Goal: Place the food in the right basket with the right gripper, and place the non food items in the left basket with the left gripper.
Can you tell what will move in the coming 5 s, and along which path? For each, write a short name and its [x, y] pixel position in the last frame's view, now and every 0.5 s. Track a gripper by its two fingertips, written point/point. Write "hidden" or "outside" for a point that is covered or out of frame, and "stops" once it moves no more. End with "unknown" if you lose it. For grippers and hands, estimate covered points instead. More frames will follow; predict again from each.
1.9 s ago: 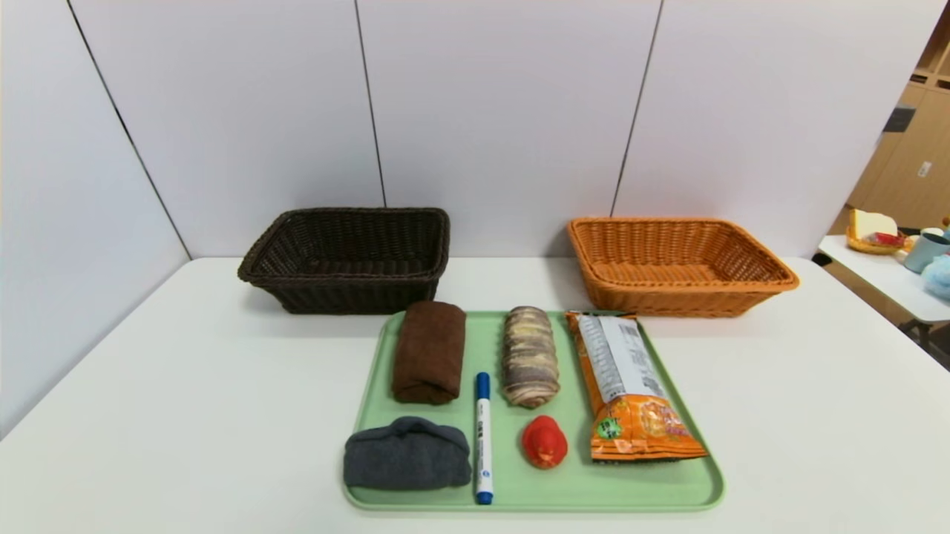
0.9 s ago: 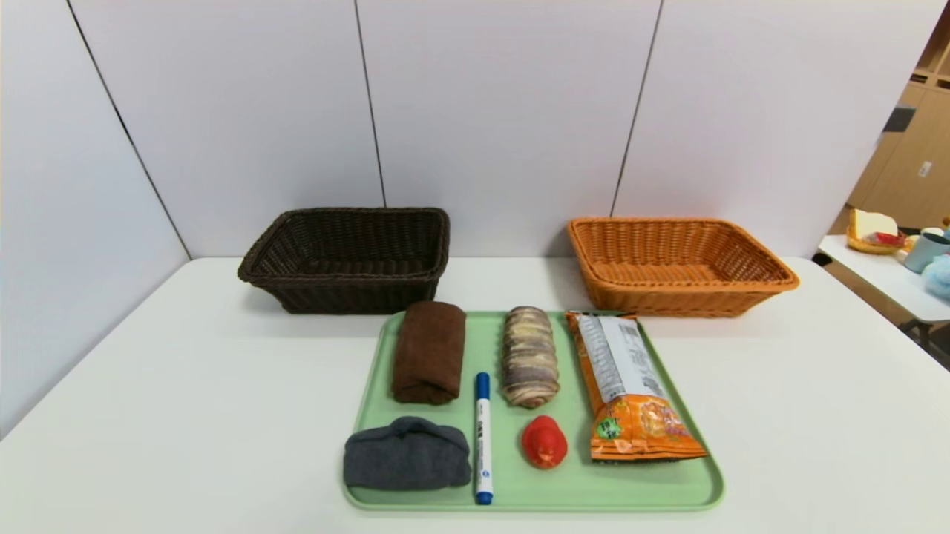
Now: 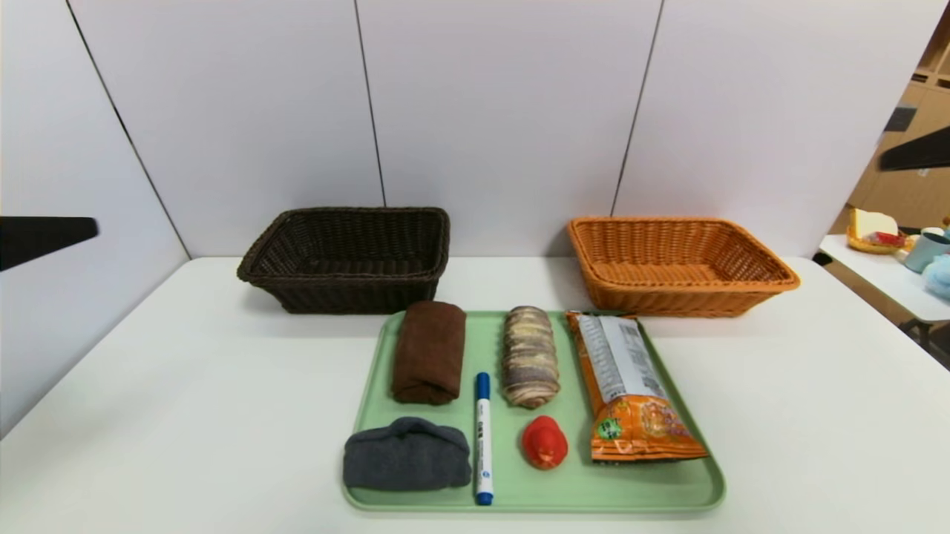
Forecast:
orange snack bag: [632, 390] [632, 390] [631, 391] [630, 391] [632, 391] [655, 384] [678, 377] [689, 275] [698, 190] [687, 215] [677, 240]
robot's left gripper: outside/[61, 230] [171, 258]/[258, 245] [203, 297]/[289, 291] [195, 310]/[282, 306] [192, 325]/[279, 323] [183, 338]/[271, 337] [171, 344]/[260, 343] [169, 343]/[258, 342] [172, 341]/[261, 340] [173, 345]/[261, 344] [171, 354]/[260, 353]
robot's right gripper: [926, 160]/outside [640, 313]/[727, 326] [591, 371]/[673, 376] [593, 380]/[673, 381] [589, 377]/[638, 380] [609, 397]/[629, 400] [633, 367]/[654, 376] [657, 158]/[672, 170] [705, 177]/[715, 190] [691, 213]/[703, 234] [687, 192]/[708, 233]

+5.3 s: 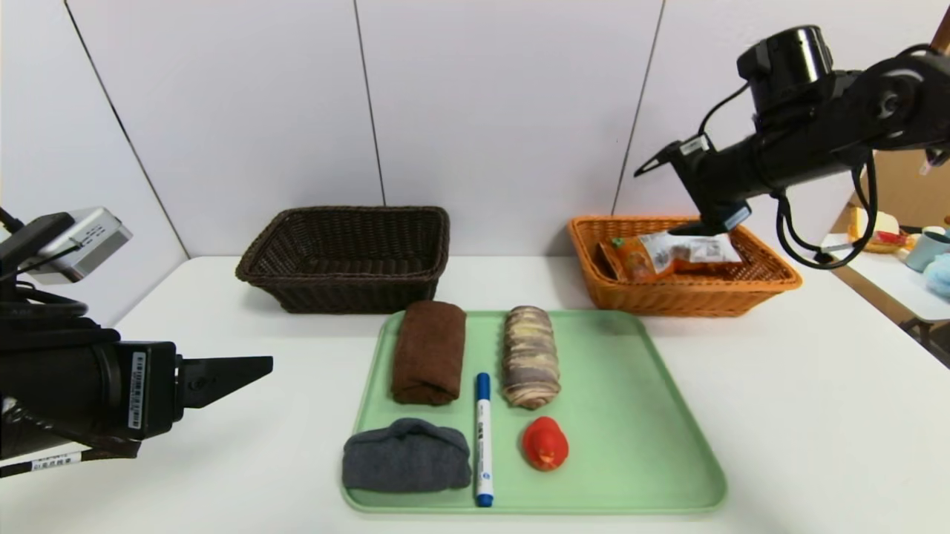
striped bread roll: [530, 357] [530, 357] [530, 357] [530, 358] [536, 359] [529, 303] [518, 227] [632, 166] [650, 211] [636, 229] [623, 246]
robot's left gripper: [169, 364]/[259, 364] [169, 356]/[258, 355] [155, 354]/[248, 351] [156, 360]/[249, 357] [155, 370]/[248, 369] [157, 371]/[248, 370] [157, 378]/[247, 378] [158, 380]/[248, 381] [157, 381]/[247, 382] stops
robot's right gripper: [652, 175]/[682, 226] [553, 251]/[627, 283] [507, 337]/[581, 346] [504, 373]/[574, 369] [512, 368]/[562, 365] [518, 362]/[524, 363] [515, 238]/[521, 241] [628, 161]/[633, 165] [651, 206]/[655, 209] [623, 217]/[645, 232] [616, 206]/[653, 231]

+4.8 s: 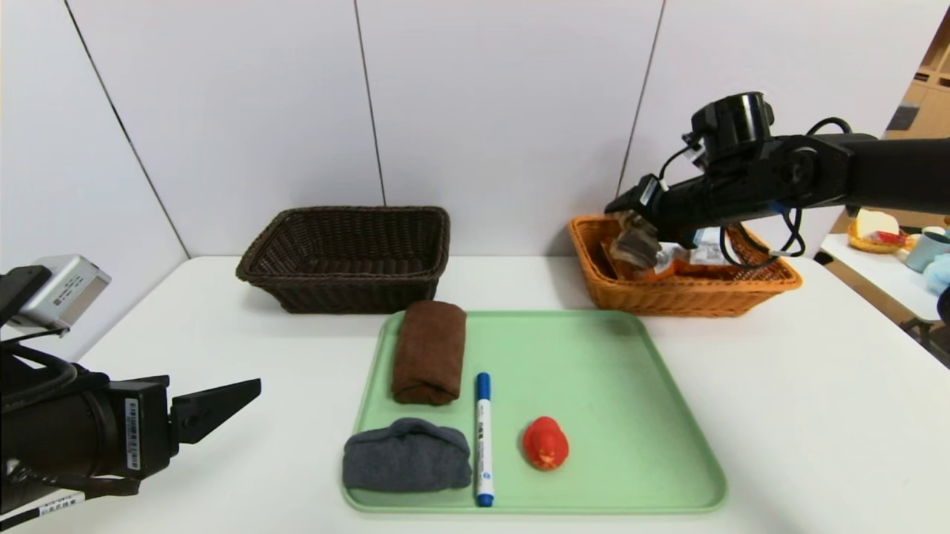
striped bread roll: [634, 242] [606, 251] [604, 252] [603, 251] [603, 251] [603, 251] hidden hidden hidden hidden hidden
red toy fruit: [545, 442] [545, 442] [545, 442] [545, 442] [545, 442] [545, 442] [545, 442] [545, 442] [547, 443] [537, 418] [479, 319]
robot's left gripper: [157, 388]/[247, 389] [157, 388]/[248, 389] [155, 390]/[246, 391] [152, 388]/[243, 389] [146, 394]/[237, 395] [126, 412]/[218, 415] [117, 416]/[209, 419] [114, 421]/[206, 425] [113, 425]/[205, 429] [112, 430]/[204, 435] [112, 441]/[204, 447]
robot's right gripper: [616, 212]/[648, 234] [616, 203]/[657, 231] [597, 186]/[649, 214] [568, 319]/[653, 329] [570, 417]/[666, 413] [528, 442]/[621, 435] [519, 449]/[609, 441] [509, 448]/[596, 439] [528, 452]/[576, 446] [532, 443]/[564, 439] [450, 293]/[477, 292]

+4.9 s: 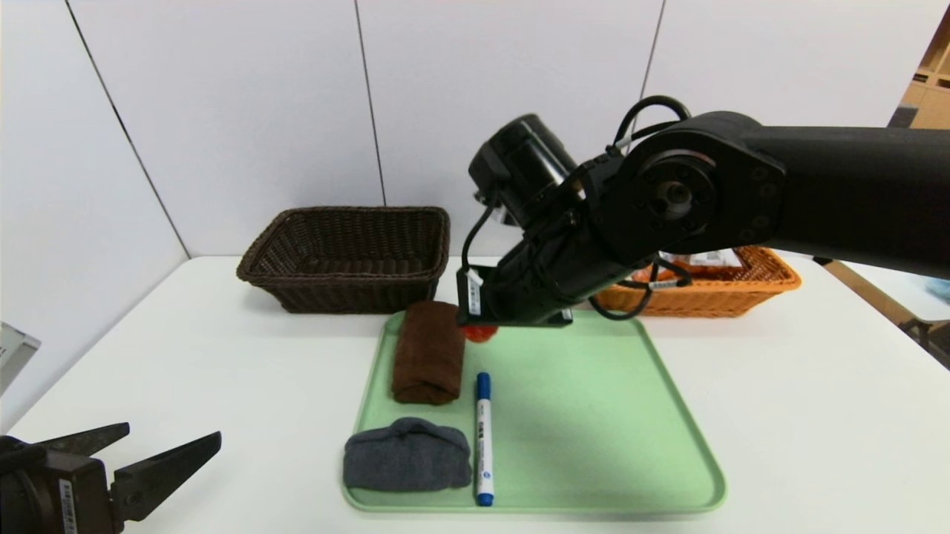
red toy fruit: [479, 319] hidden hidden [402, 266] [399, 272] stops
rolled brown towel: [429, 353] [429, 353] [429, 353] [429, 353] [429, 353] [429, 353] [429, 353] [429, 354] [428, 346] [434, 314] [421, 235]
robot's left gripper: [112, 438]/[204, 444] [113, 442]/[205, 449] [114, 447]/[206, 454] [115, 454]/[207, 462] [114, 452]/[206, 460] [113, 453]/[205, 460] [106, 457]/[198, 465] [101, 464]/[192, 472] [97, 466]/[188, 475] stops
robot's right gripper: [474, 337]/[502, 337] [404, 221]/[429, 219] [393, 235]/[414, 233] [392, 245]/[434, 239] [414, 220]/[475, 217] [437, 300]/[506, 305] [395, 338]/[464, 340] [410, 352]/[453, 350] [427, 341]/[437, 341] [439, 312]/[449, 316] [423, 208]/[434, 212]

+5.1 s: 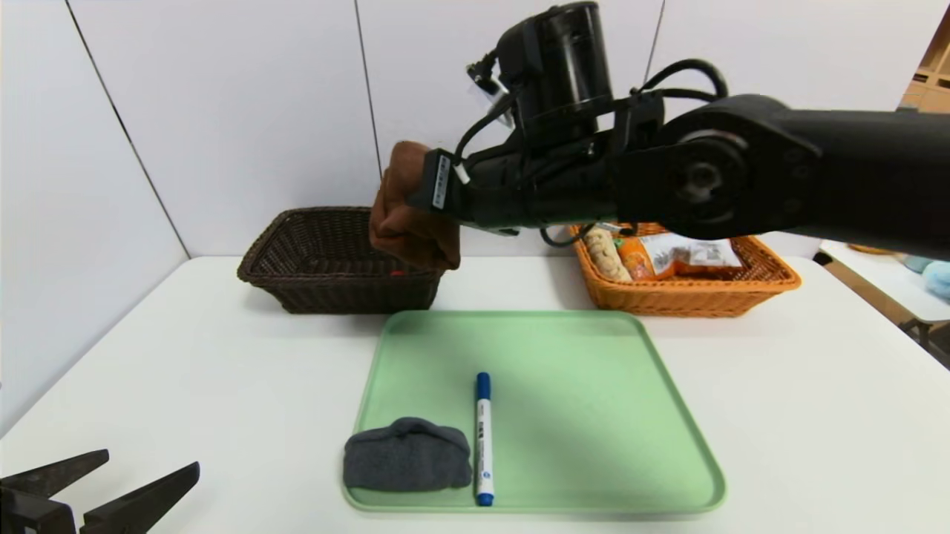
rolled brown towel: [414, 209] [396, 204] [384, 217] [394, 218] [399, 247] [398, 261] stops
robot's left gripper: [90, 469]/[181, 478] [94, 485]/[185, 497] [94, 495]/[185, 506] [92, 497]/[184, 509] [91, 505]/[182, 518] [81, 467]/[174, 475] [147, 357]/[203, 384] [210, 346]/[251, 400] [294, 362]/[322, 454] [338, 377]/[350, 475] [379, 408]/[385, 516]
robot's right gripper: [417, 201]/[428, 204] [399, 201]/[408, 201] [388, 214]/[397, 213] [395, 214]/[411, 213] [387, 212]/[426, 210] [394, 164]/[445, 168] [446, 119]/[511, 148] [546, 242]/[623, 263] [623, 285]/[702, 304] [642, 291]/[721, 312] [640, 297]/[720, 318]

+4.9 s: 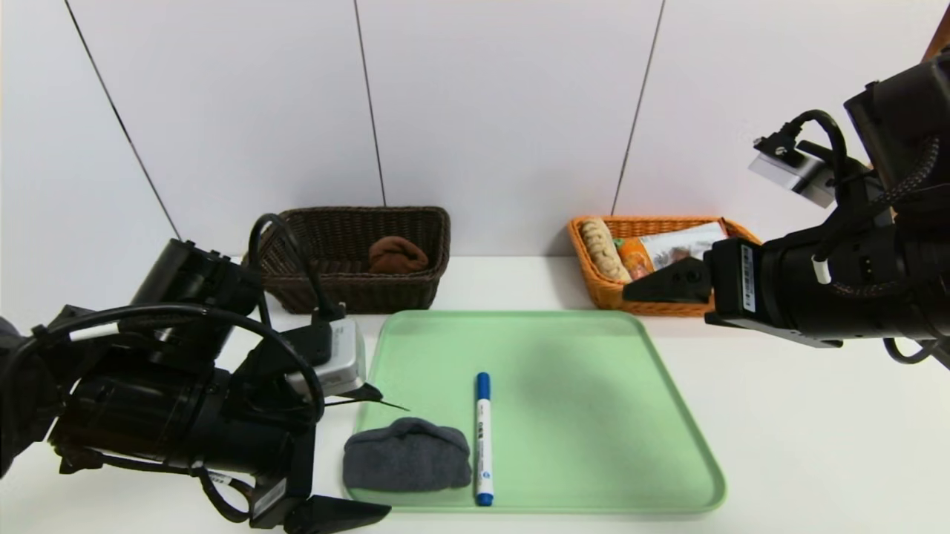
rolled gray cloth: [407, 457] [407, 457] [407, 457] [409, 452] [414, 376] [355, 245] [308, 207] [305, 230] [321, 262] [326, 268] hidden
robot's left gripper: [373, 404]/[380, 511] [400, 411]/[408, 510] [407, 420]/[416, 512] [412, 443]/[417, 483] [426, 403]/[429, 414] [367, 201]/[377, 201] [297, 205]/[307, 204] [309, 230]/[320, 228] [293, 233]/[335, 225] [318, 206]/[380, 197] [355, 329]/[442, 324]
robot's right gripper: [640, 296]/[719, 317] [644, 305]/[724, 325] [648, 312]/[728, 331] [655, 315]/[736, 335] [659, 313]/[740, 334] [654, 295]/[732, 318] [635, 260]/[705, 277] [641, 269]/[712, 285] [641, 270]/[711, 286] [640, 270]/[710, 287] [639, 280]/[710, 296]

